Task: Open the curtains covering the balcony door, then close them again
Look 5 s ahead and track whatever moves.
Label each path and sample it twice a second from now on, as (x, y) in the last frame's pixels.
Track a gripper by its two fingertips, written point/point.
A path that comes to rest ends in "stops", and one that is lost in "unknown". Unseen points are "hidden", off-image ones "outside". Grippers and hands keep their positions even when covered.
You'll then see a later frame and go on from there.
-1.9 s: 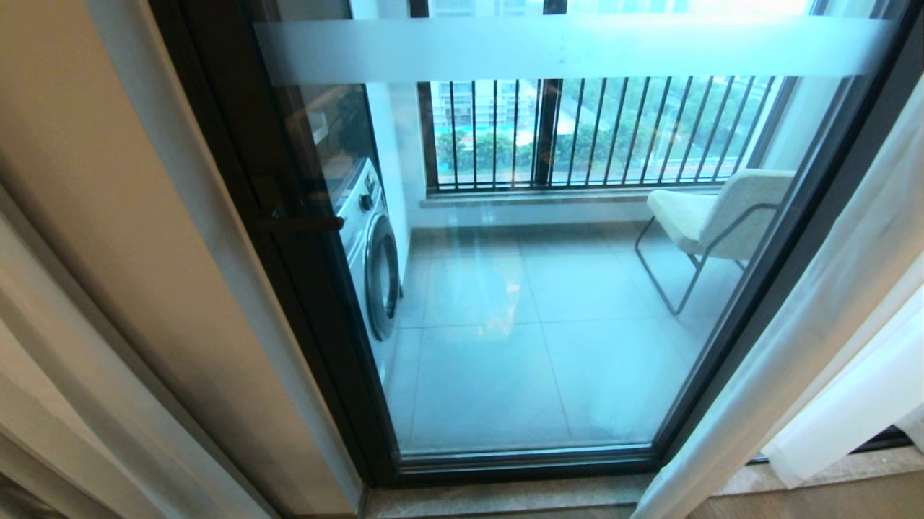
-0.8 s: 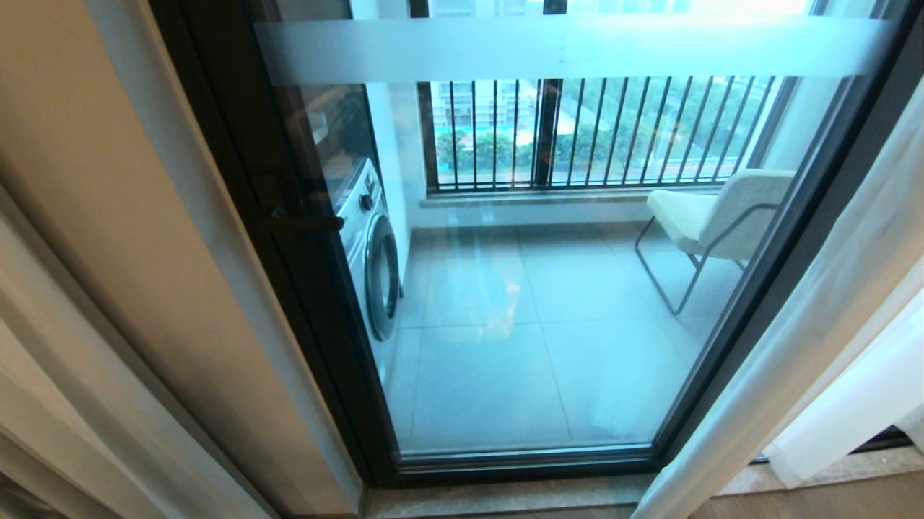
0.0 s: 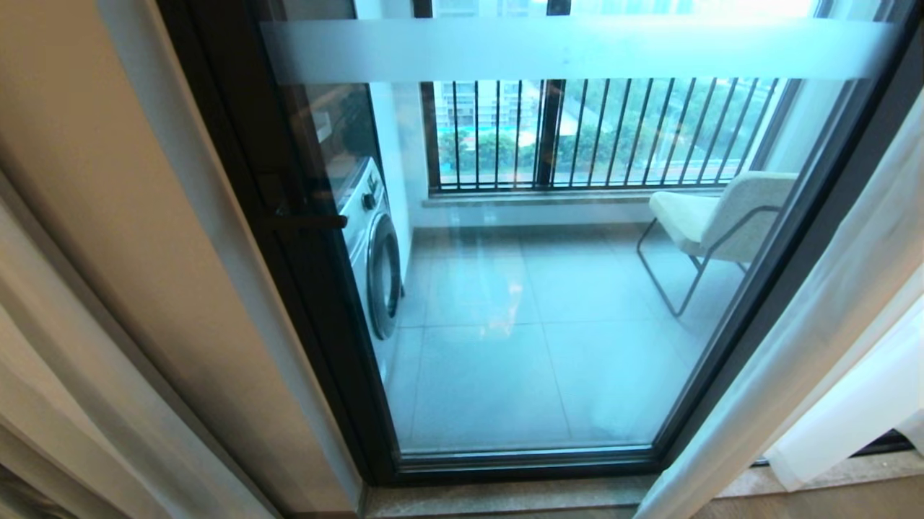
white sheer curtain: (833, 358) (814, 303) (791, 264) stops
right black gripper: outside outside outside outside outside outside outside outside outside (917, 215)/(923, 193) (853, 218)/(887, 193)

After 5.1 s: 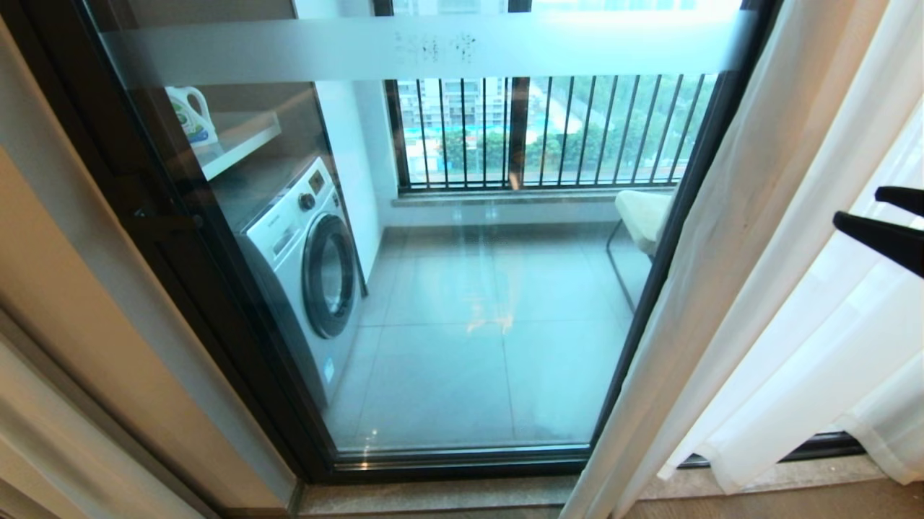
right black gripper: (834, 219)/(876, 193) (817, 220)/(877, 186) (795, 188)/(862, 157) (761, 160)/(832, 135) (737, 133)/(804, 129) (718, 132)/(782, 136) (708, 130)/(765, 140) (699, 129)/(756, 141) stops

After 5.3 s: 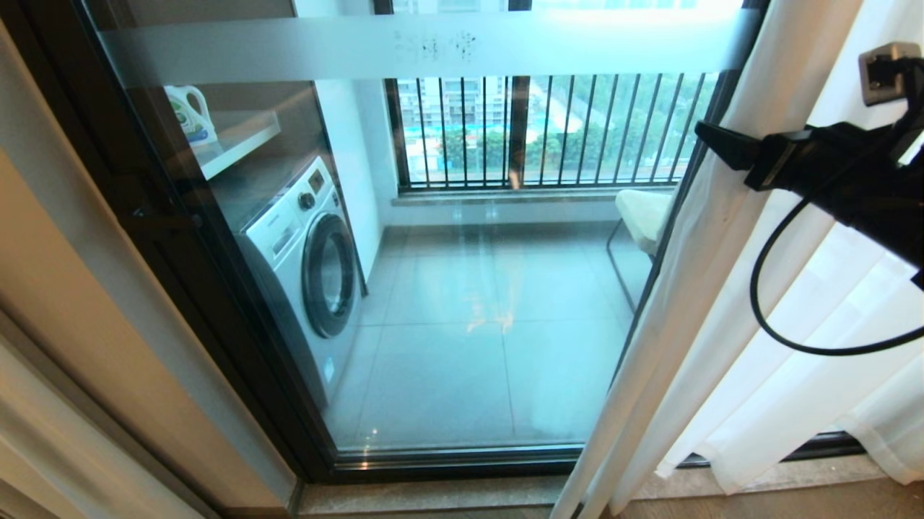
white sheer curtain: (775, 261) (773, 260) (770, 260) (769, 259) (770, 259) (772, 259) (772, 259) (771, 259) (765, 262) (761, 264) (753, 262)
right black gripper: (696, 127)/(751, 140) (709, 126)/(744, 134) (723, 124)/(737, 128) (741, 108)/(750, 111) (755, 101)/(764, 103) (763, 101)/(772, 102) (768, 97)/(777, 99) (773, 93)/(782, 95) (773, 87)/(782, 90) (778, 80)/(786, 83) (784, 70)/(792, 72)

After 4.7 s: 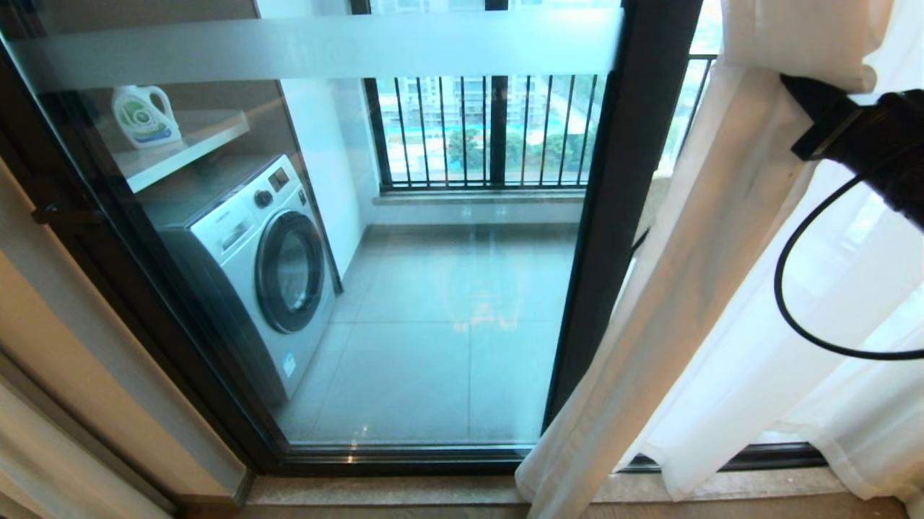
white sheer curtain: (759, 264) (747, 261) (732, 258) (709, 252) (682, 244) (655, 242) (631, 240) (604, 238) (584, 237) (567, 236) (574, 236)
right black gripper: (781, 76)/(790, 79) (786, 64)/(795, 66) (789, 55)/(797, 57) (785, 55)/(794, 57) (785, 53)/(794, 55) (785, 54)/(794, 56) (780, 58)/(789, 60) (773, 62)/(782, 63) (779, 60)/(788, 62) (786, 59)/(794, 60) (791, 54)/(800, 56)

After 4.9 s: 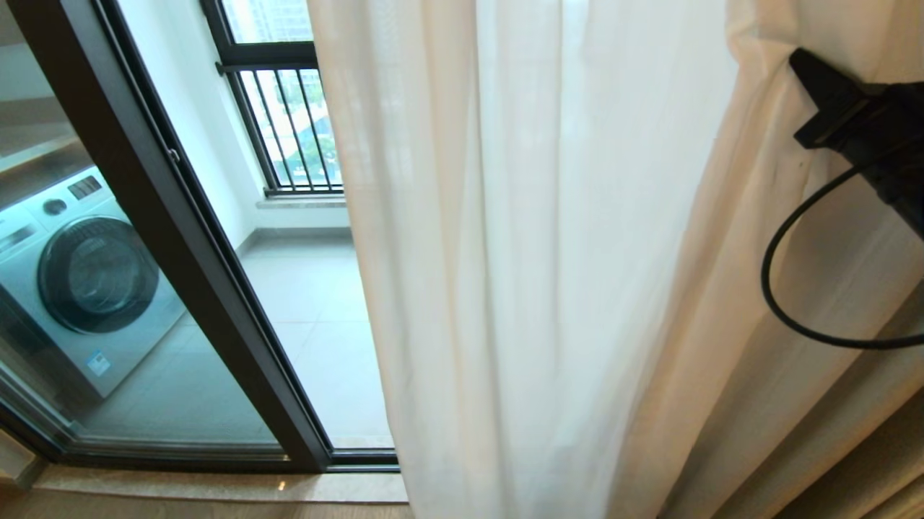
white sheer curtain: (575, 236) (569, 236) (570, 236) (581, 234) (598, 232) (644, 230) (677, 242) (705, 260) (730, 276) (760, 290) (773, 294)
right black gripper: (791, 53)/(800, 55) (790, 59)/(799, 60) (786, 64)/(795, 66) (827, 46)/(835, 47) (873, 23)/(882, 24) outside outside outside outside outside outside

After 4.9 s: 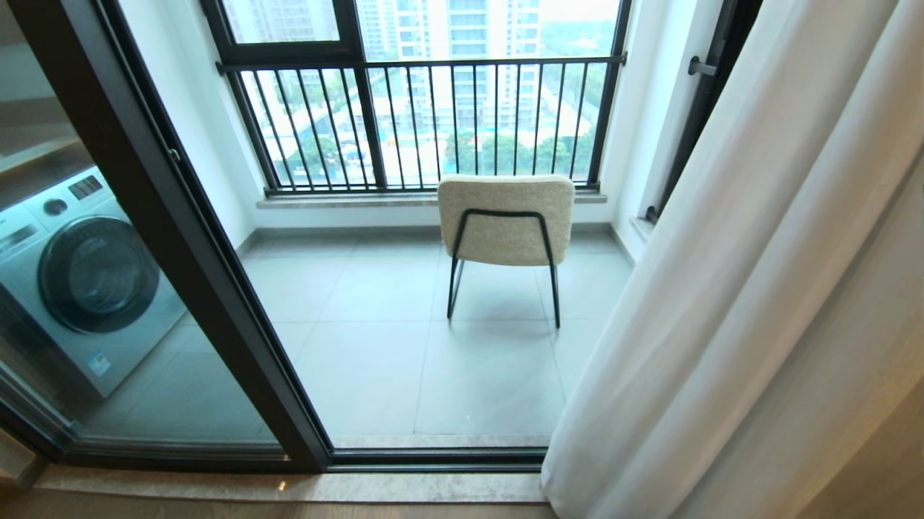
white sheer curtain: (771, 294) (783, 294) (791, 294) stops

